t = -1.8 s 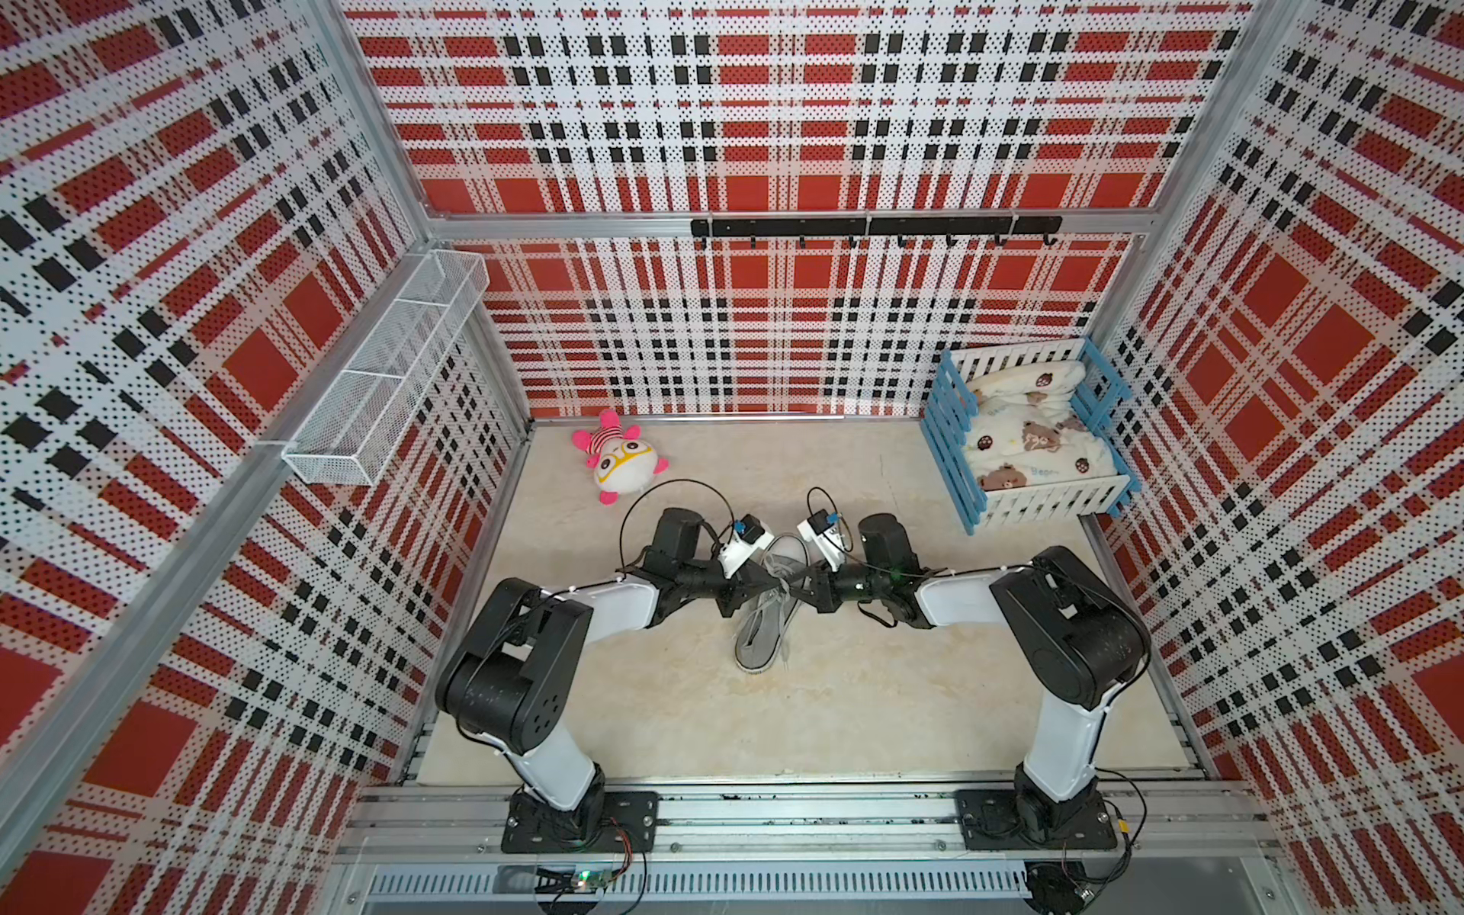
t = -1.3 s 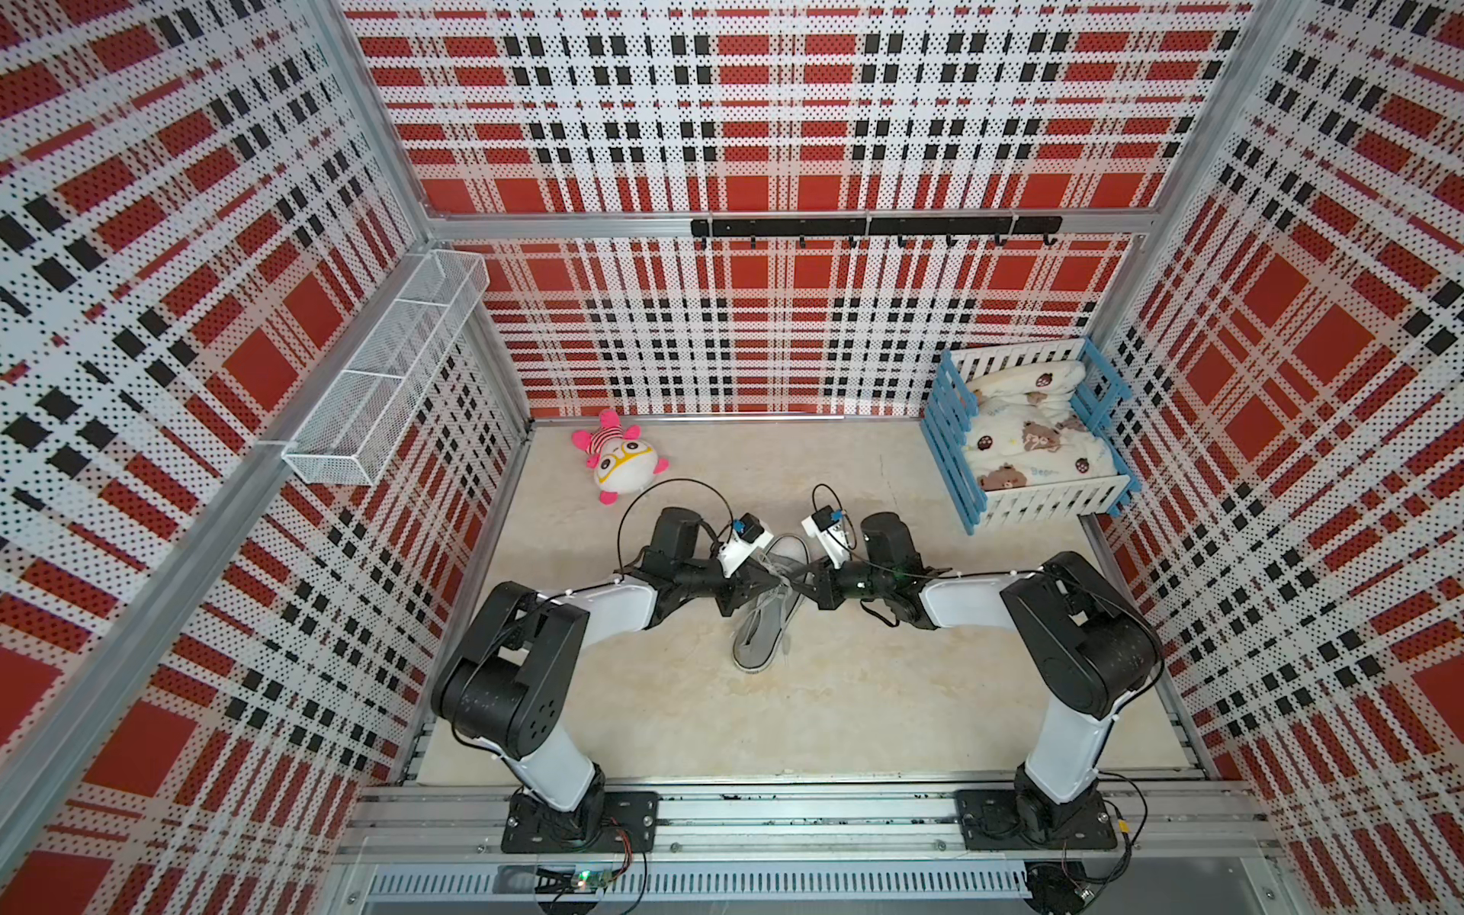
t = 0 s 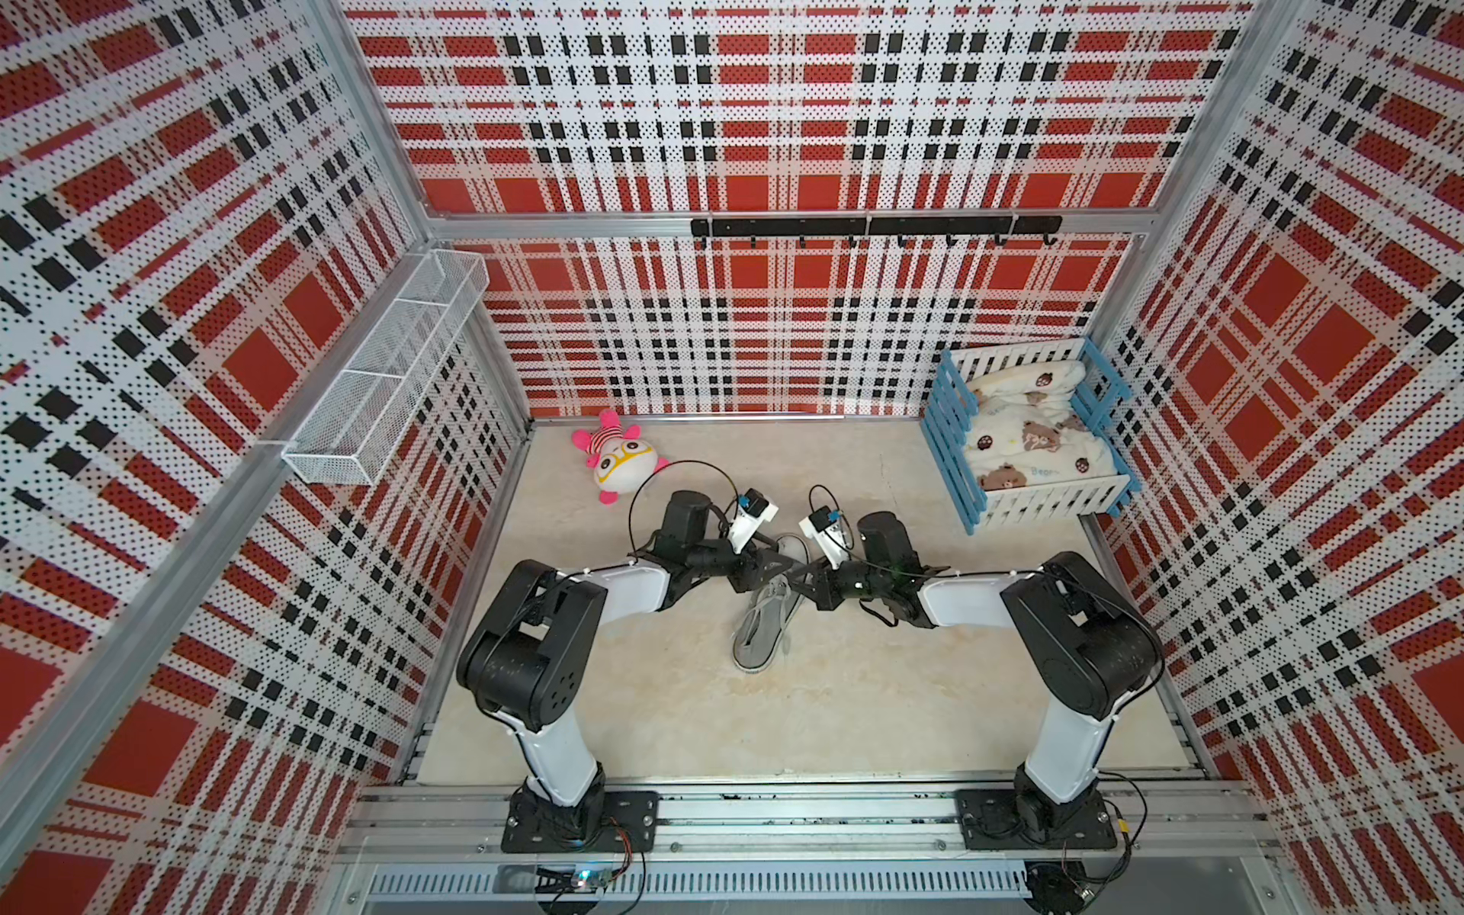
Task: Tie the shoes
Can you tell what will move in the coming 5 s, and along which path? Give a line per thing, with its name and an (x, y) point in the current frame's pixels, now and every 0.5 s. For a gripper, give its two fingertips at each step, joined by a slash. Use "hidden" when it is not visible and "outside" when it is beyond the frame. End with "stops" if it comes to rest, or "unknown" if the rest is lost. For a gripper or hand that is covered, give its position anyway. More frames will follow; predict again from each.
robot's left gripper: (780, 548)/(792, 565) (783, 551)/(784, 552) (757, 552)/(758, 552) (745, 562)/(746, 562) (738, 566)/(739, 566) (735, 568)/(736, 568) (729, 570)/(731, 570) (710, 557)/(727, 559) (730, 581)/(751, 586) (754, 590)/(762, 592) (755, 591)/(763, 594)
robot's right gripper: (784, 583)/(785, 582) (787, 579)/(788, 578) (792, 587)/(793, 586) (807, 599)/(809, 598) stops

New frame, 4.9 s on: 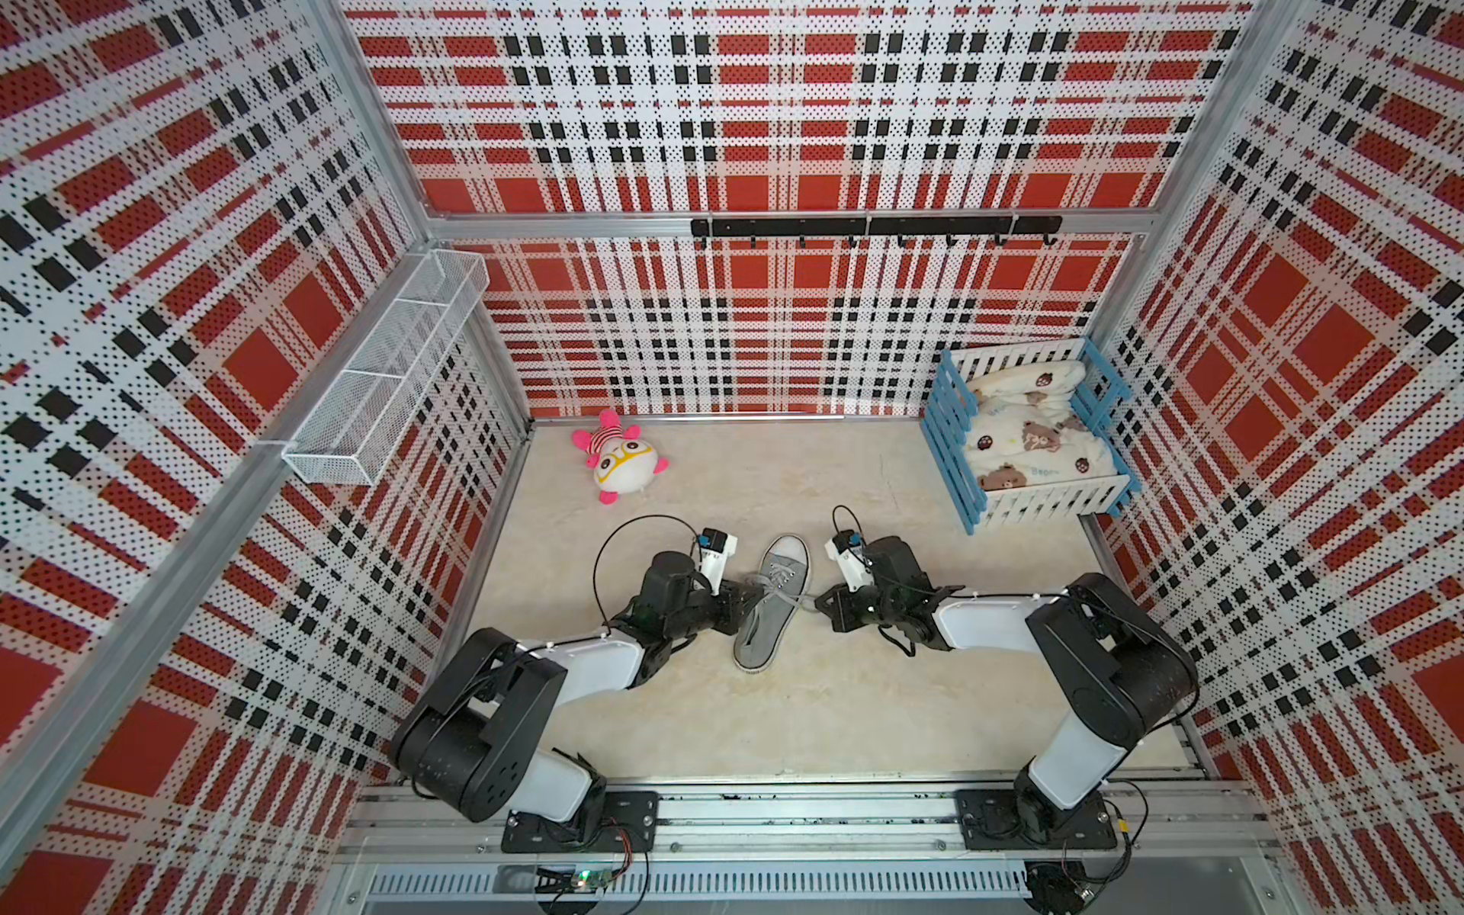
robot's left gripper: (755, 591)/(763, 593) (752, 590)/(761, 592) (752, 594)/(755, 595) (750, 591)/(751, 591) (750, 589)/(751, 589) (750, 584)/(751, 585) (749, 581)/(750, 581) (733, 583)/(734, 583) (724, 581)/(725, 581) (715, 572)/(716, 572) (750, 587)/(764, 590)
robot's right gripper: (818, 603)/(819, 603) (817, 601)/(818, 601) (817, 602)/(818, 601) (817, 601)/(819, 600) (814, 584)/(833, 575) (766, 582)/(780, 566) (765, 591)/(772, 582) stops

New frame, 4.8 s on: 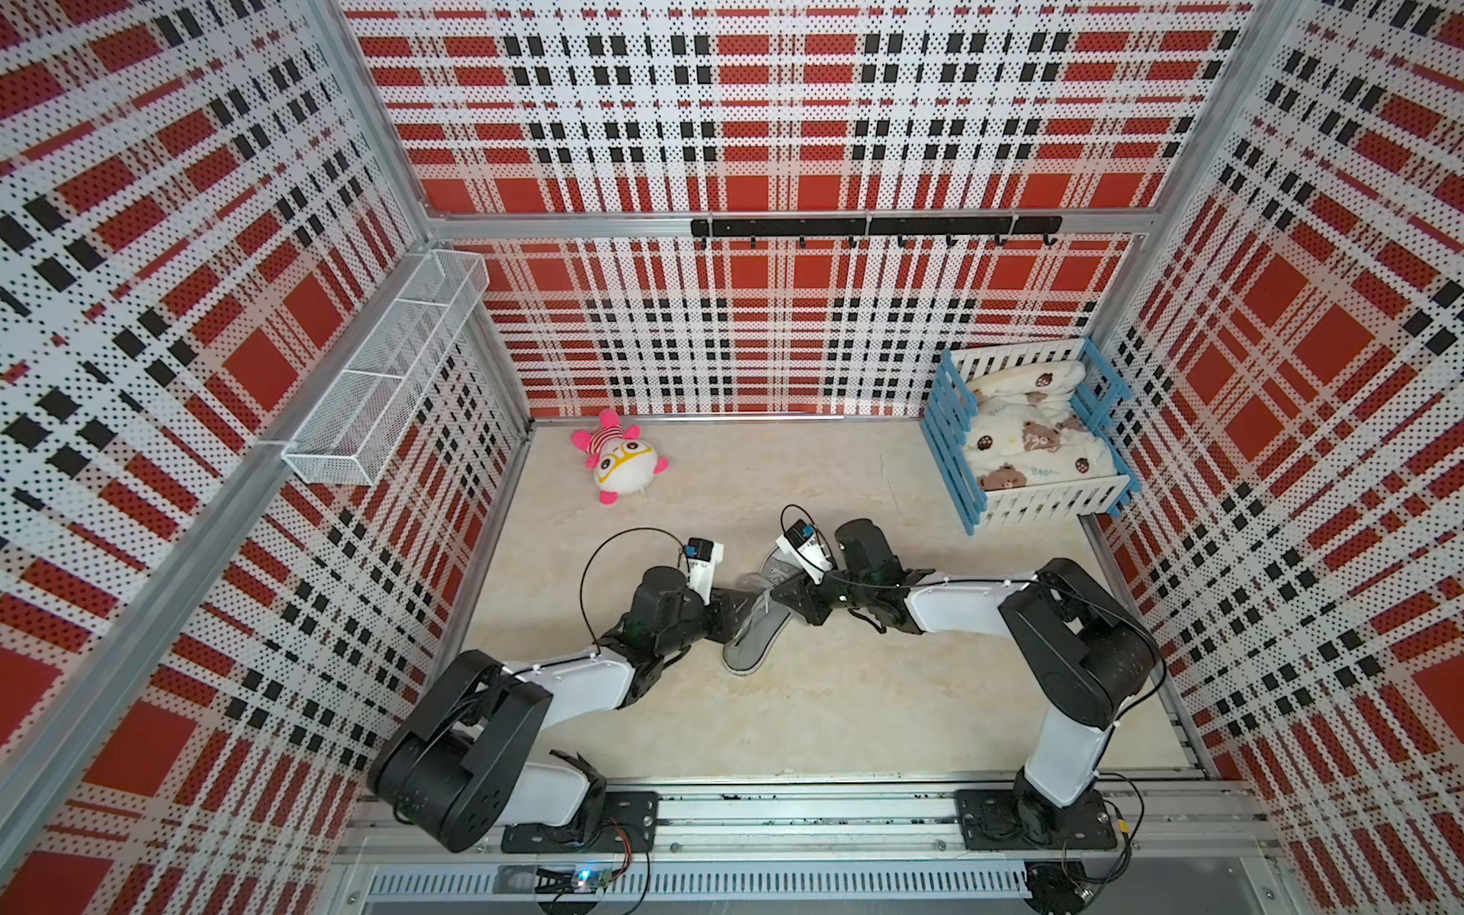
robot's left gripper: (742, 595)/(753, 597) (754, 586)/(769, 590) (754, 579)/(772, 585) (755, 586)/(763, 589) (754, 582)/(758, 584) (752, 581)/(754, 581) (742, 575)/(743, 575) (728, 577)/(729, 577) (733, 592)/(734, 592) (725, 597)/(737, 598) (718, 558)/(737, 557)
robot's right gripper: (773, 595)/(777, 591) (768, 590)/(772, 586) (767, 591)/(771, 586) (766, 589)/(770, 585) (766, 589)/(770, 585) (768, 588)/(772, 585) (770, 588)/(774, 585) (772, 590)/(776, 587) (770, 597)/(781, 588) (791, 600)/(805, 589) (795, 610)/(810, 602)

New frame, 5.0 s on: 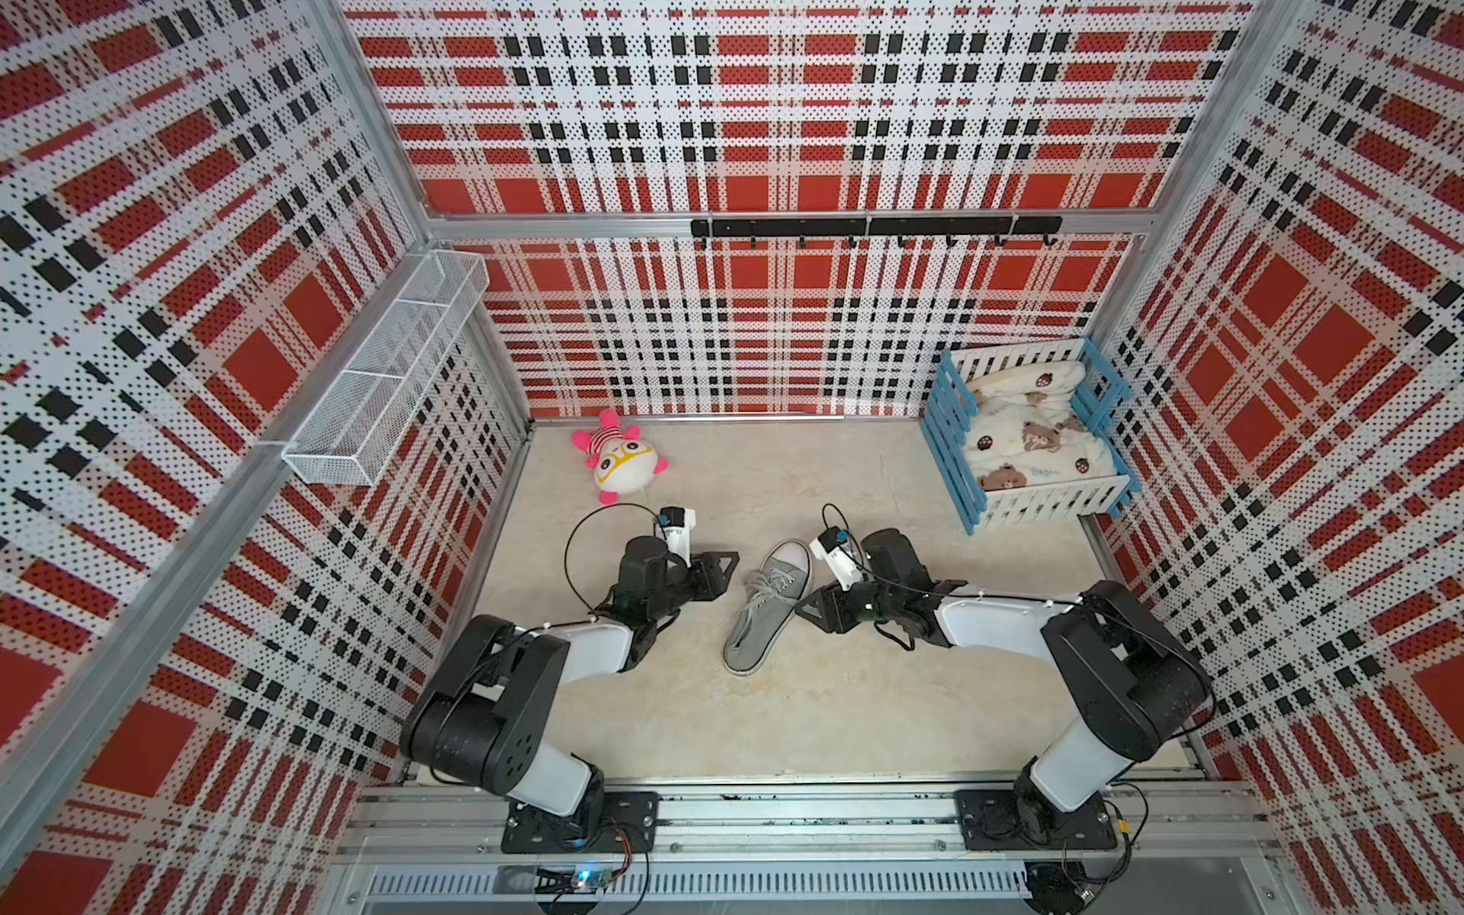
robot's left gripper: (718, 558)/(737, 557) (738, 560)/(757, 557) (749, 586)/(766, 585) (747, 584)/(764, 583) (746, 588)/(761, 587) (748, 601)/(758, 599) (749, 597)/(754, 596) (729, 600)/(743, 596) (731, 612)/(749, 607) (742, 608)/(749, 606) (733, 597)/(734, 596)

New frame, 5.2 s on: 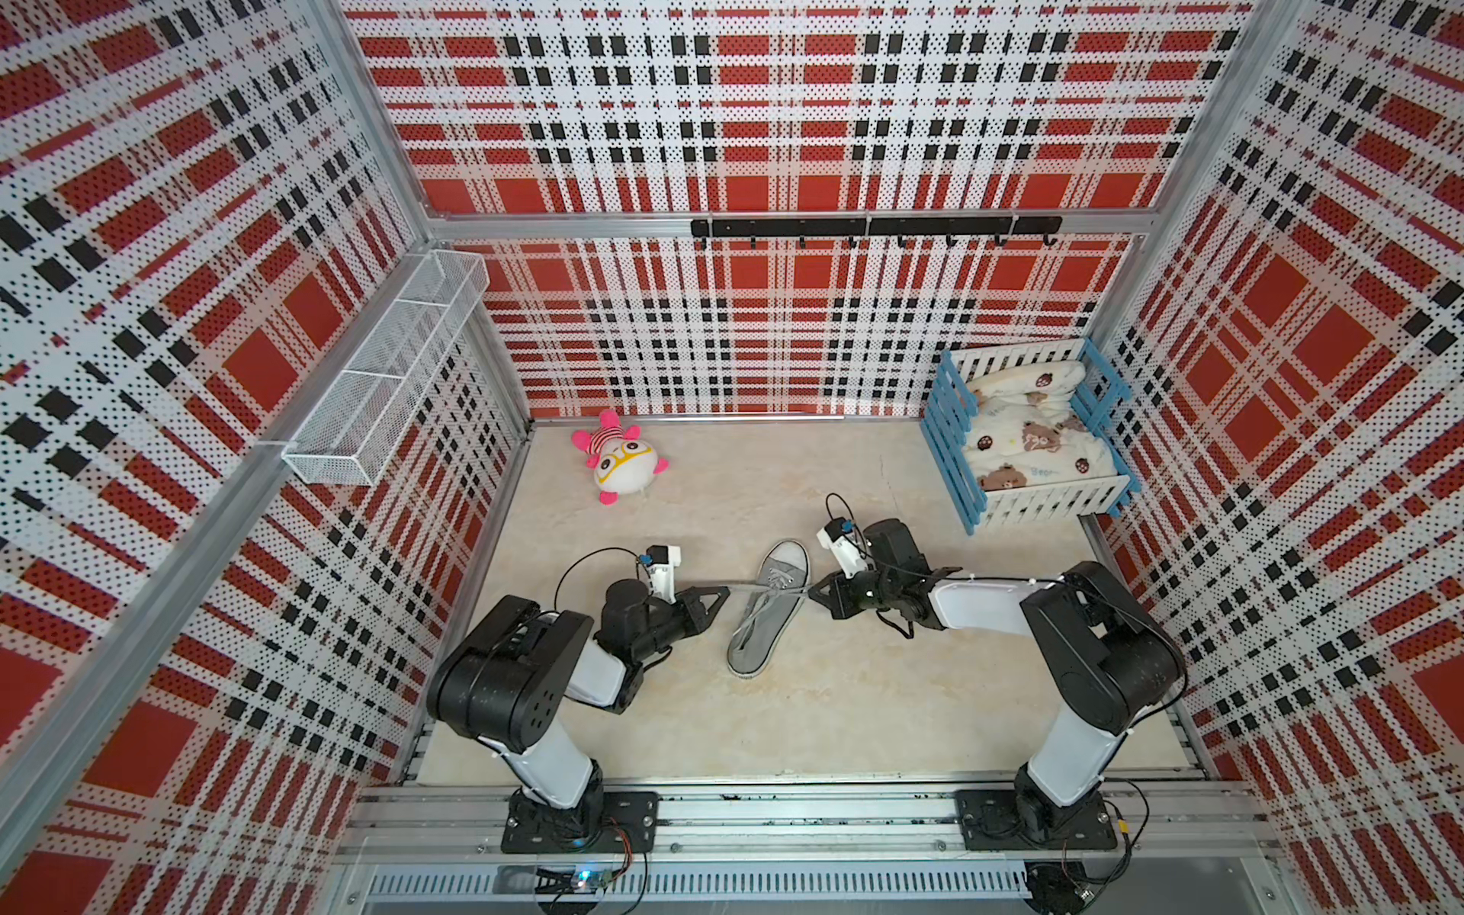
robot's left gripper: (725, 592)/(726, 591) (709, 589)/(710, 588) (704, 593)/(705, 593) (703, 590)/(704, 590) (699, 584)/(714, 579) (666, 587)/(693, 579) (741, 611)/(763, 609) (709, 572)/(733, 571) (562, 546)/(615, 523) (533, 564)/(589, 540) (553, 541)/(610, 527)
robot's right gripper: (810, 594)/(812, 593) (814, 603)/(817, 602) (819, 605)/(821, 605) (817, 604)/(819, 604) (817, 600)/(836, 596) (798, 599)/(826, 593) (773, 577)/(797, 575) (808, 550)/(843, 542) (905, 529)/(961, 527) (955, 539)/(1015, 542) (962, 545)/(1020, 548)

